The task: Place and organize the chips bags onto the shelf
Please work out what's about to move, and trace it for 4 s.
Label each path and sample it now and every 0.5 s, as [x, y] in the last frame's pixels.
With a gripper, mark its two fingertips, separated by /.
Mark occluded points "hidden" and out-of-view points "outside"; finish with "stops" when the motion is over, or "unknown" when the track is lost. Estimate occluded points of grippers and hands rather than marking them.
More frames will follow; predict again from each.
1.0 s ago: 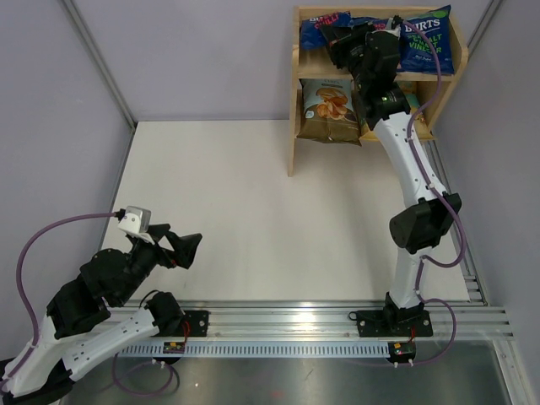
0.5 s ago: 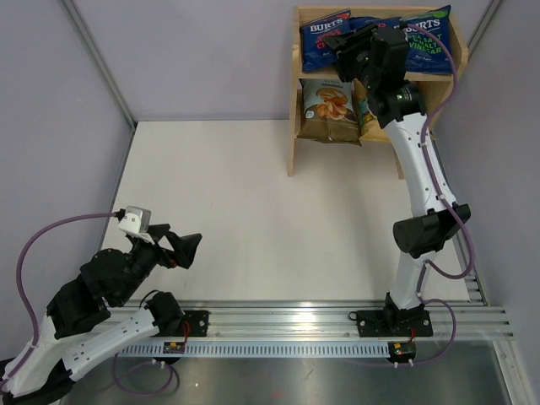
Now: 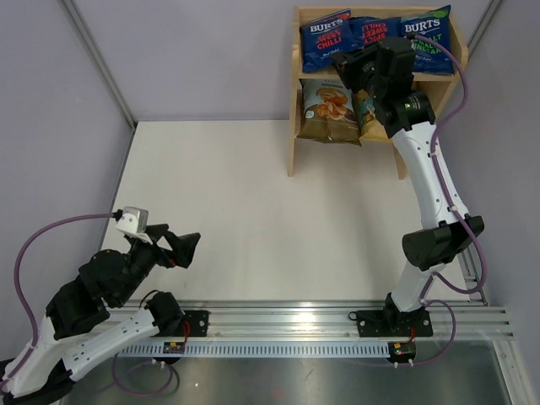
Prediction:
robot's left gripper: [168, 225]/[198, 233] [167, 225]/[197, 233] [167, 225]/[197, 233] [165, 225]/[195, 232] [145, 223]/[178, 218] [140, 217]/[172, 207] [145, 219]/[178, 212] stops
robot's right gripper: [334, 56]/[336, 63] [331, 65]/[332, 66] [329, 63]/[329, 64] [327, 57]/[331, 70] [330, 65]/[343, 92] [361, 132]/[390, 141] [377, 196]/[411, 199] [385, 210]/[418, 213] [385, 209]/[417, 213]

